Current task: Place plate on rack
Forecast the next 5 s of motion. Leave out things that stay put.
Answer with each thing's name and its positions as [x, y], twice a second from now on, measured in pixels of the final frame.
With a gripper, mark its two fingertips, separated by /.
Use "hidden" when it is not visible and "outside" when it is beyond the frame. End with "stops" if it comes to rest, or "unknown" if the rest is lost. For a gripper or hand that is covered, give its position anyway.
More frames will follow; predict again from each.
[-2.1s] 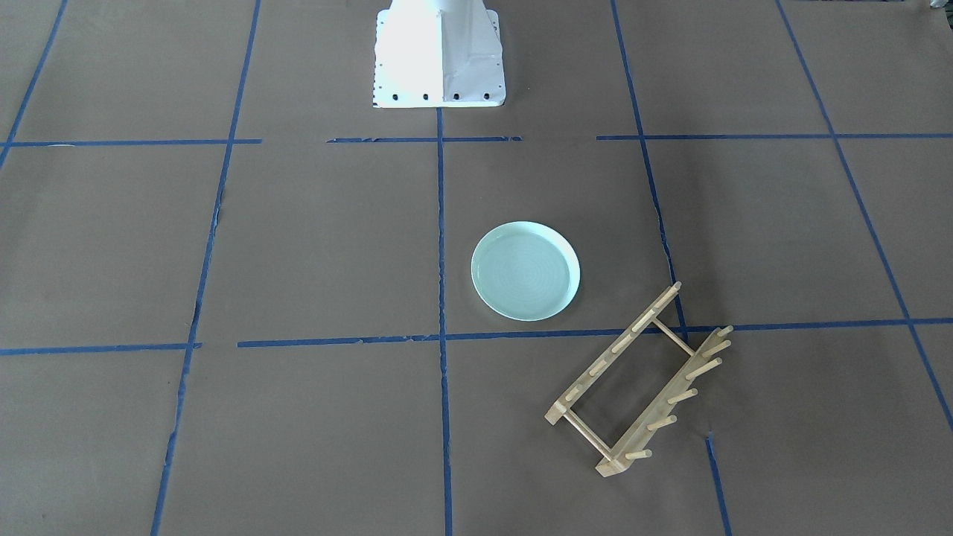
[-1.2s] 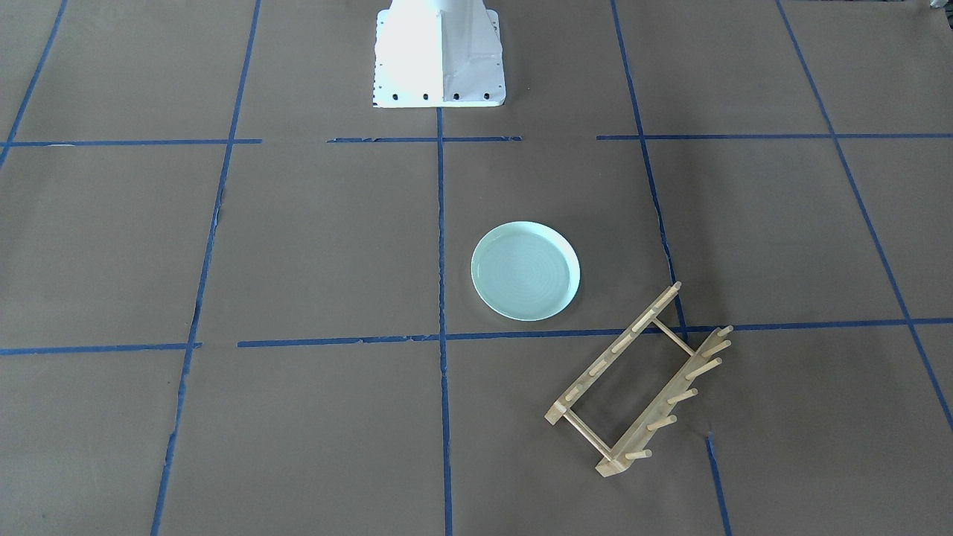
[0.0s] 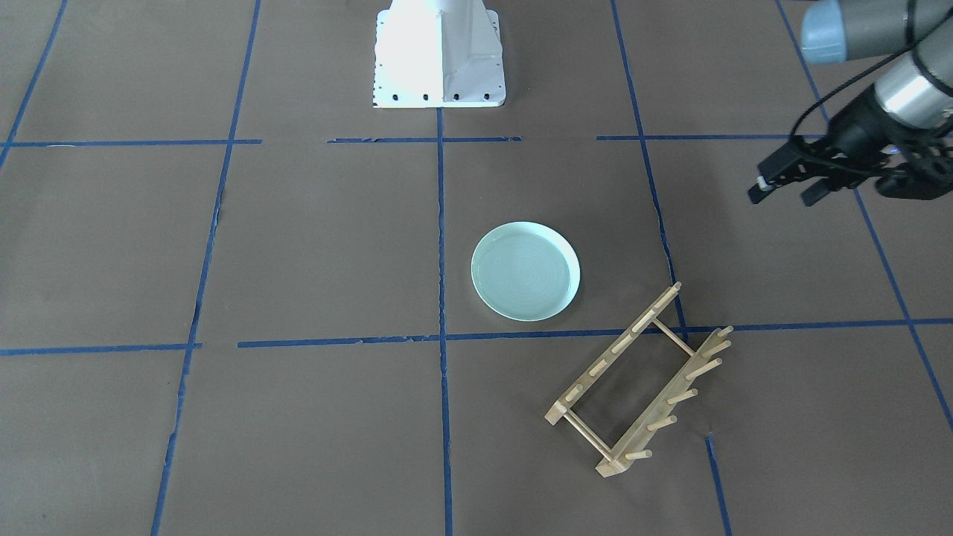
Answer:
light blue plate: [526, 271] [526, 271] [526, 271] [526, 271] [526, 271] [522, 272] [511, 274] [507, 277] [542, 288] [577, 302] [610, 329]
robot's left gripper: [801, 202]/[751, 199] [601, 210]/[550, 218] [513, 249]/[463, 257] [498, 274]/[453, 279] [495, 279]/[455, 282] [489, 276]/[459, 278] [472, 274]/[468, 275] [452, 266]/[450, 267] [500, 261]/[499, 261] [581, 281]/[581, 280] [626, 310]/[626, 310]

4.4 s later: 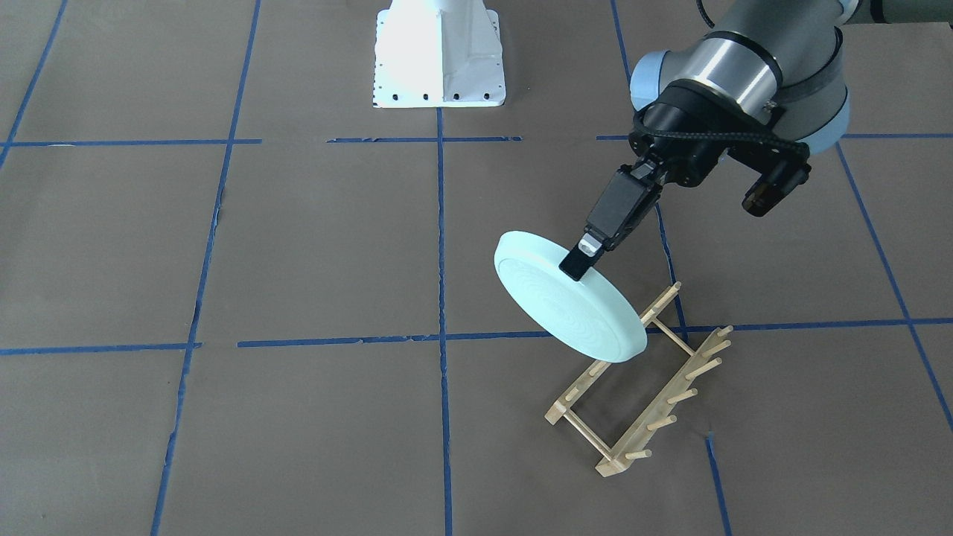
light blue plate: [570, 296] [603, 323] [636, 349] [661, 371] [658, 379] [656, 388] [652, 392] [647, 395] [642, 397] [636, 399] [628, 416]
robot's left gripper: [564, 277]/[564, 277] [619, 307]/[619, 307] [648, 325]/[649, 325] [669, 352]/[669, 352] [665, 365]/[665, 365] [652, 365]/[652, 364] [649, 369]/[648, 368] [643, 376]/[643, 376] [636, 381]/[635, 381] [629, 381]/[628, 381] [639, 370]/[627, 363]

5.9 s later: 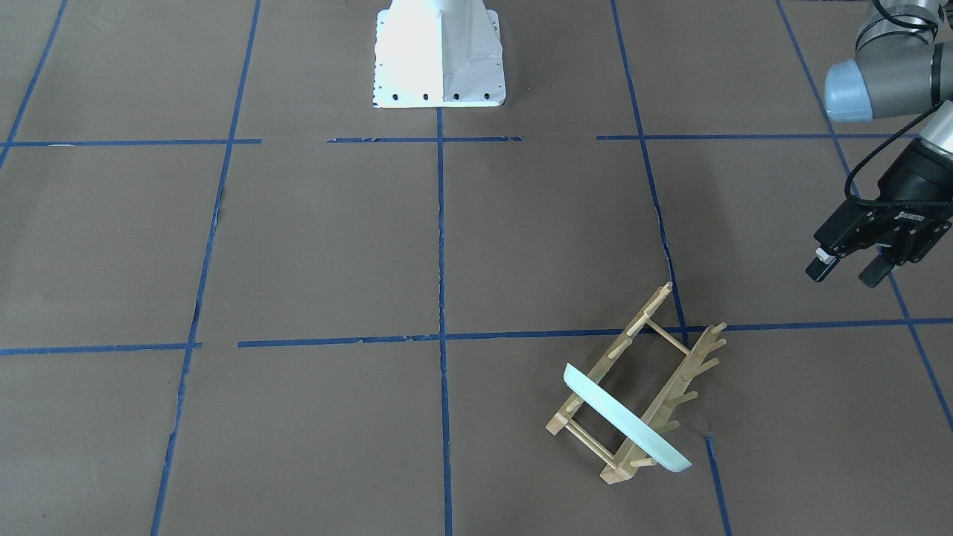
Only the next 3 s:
robot's left gripper: [859, 287]/[809, 281] outside/[929, 243] outside outside outside stops

